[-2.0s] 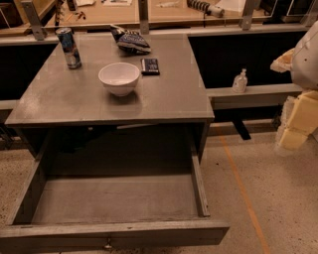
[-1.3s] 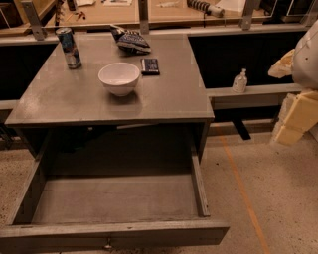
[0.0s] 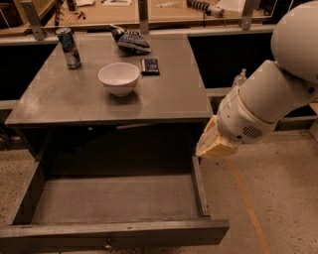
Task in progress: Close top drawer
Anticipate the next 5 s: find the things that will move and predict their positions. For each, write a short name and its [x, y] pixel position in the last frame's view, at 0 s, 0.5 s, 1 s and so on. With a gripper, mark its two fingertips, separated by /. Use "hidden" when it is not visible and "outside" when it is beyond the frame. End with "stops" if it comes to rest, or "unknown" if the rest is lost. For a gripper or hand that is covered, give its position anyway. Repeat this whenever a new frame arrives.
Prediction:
grey wooden top drawer: [114, 187] [114, 187] [114, 187] [114, 187] [114, 187] [114, 187] [114, 187] [114, 185] [115, 182] [115, 179] [115, 173]
robot gripper with yellow fingers: [197, 150]/[198, 155] [191, 161]/[192, 166] [175, 193]/[175, 198] [173, 197]/[174, 202] [171, 202]/[172, 207] [165, 226]/[165, 231] [162, 233]/[162, 238] [160, 237]/[160, 242] [159, 232]/[158, 237] [158, 227]/[157, 232] [158, 223]/[158, 227]

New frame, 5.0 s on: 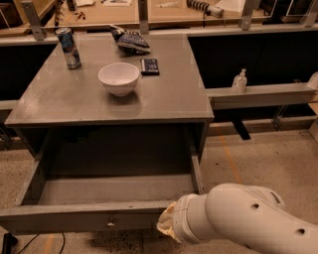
grey wooden top drawer: [115, 173] [116, 170] [116, 165] [117, 161] [117, 159] [117, 159] [117, 159] [117, 159] [117, 157] [118, 155] [118, 153]
robot gripper with yellow fingers: [158, 223]/[158, 227] [159, 214]/[158, 219] [160, 204]/[159, 208] [161, 196]/[160, 200] [161, 192]/[160, 196] [165, 192]/[164, 196] [174, 190]/[173, 194] [168, 191]/[167, 196] [164, 191]/[163, 196] [160, 190]/[159, 195] [160, 186]/[159, 191]

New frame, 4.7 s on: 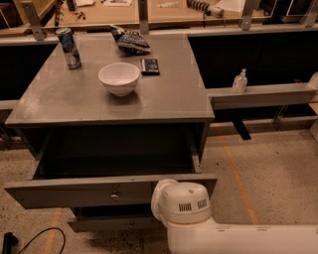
grey wooden top drawer: [117, 155] [118, 151] [118, 147] [118, 142] [119, 136] [119, 135] [119, 133] stops
robot gripper with yellow fingers: [160, 190]/[159, 194] [160, 184]/[159, 189] [160, 178]/[159, 183] [160, 171]/[159, 176] [160, 163]/[159, 168] [160, 161]/[159, 165] [160, 159]/[159, 163] [164, 160]/[163, 165] [169, 165]/[168, 170] [171, 169]/[169, 174] [172, 164]/[168, 181]

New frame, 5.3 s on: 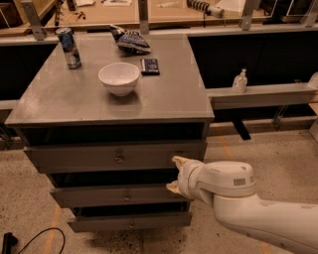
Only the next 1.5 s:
robot gripper with yellow fingers: [173, 159]/[167, 186] [179, 145]/[167, 201] [193, 151]/[182, 198] [211, 168]/[205, 186]

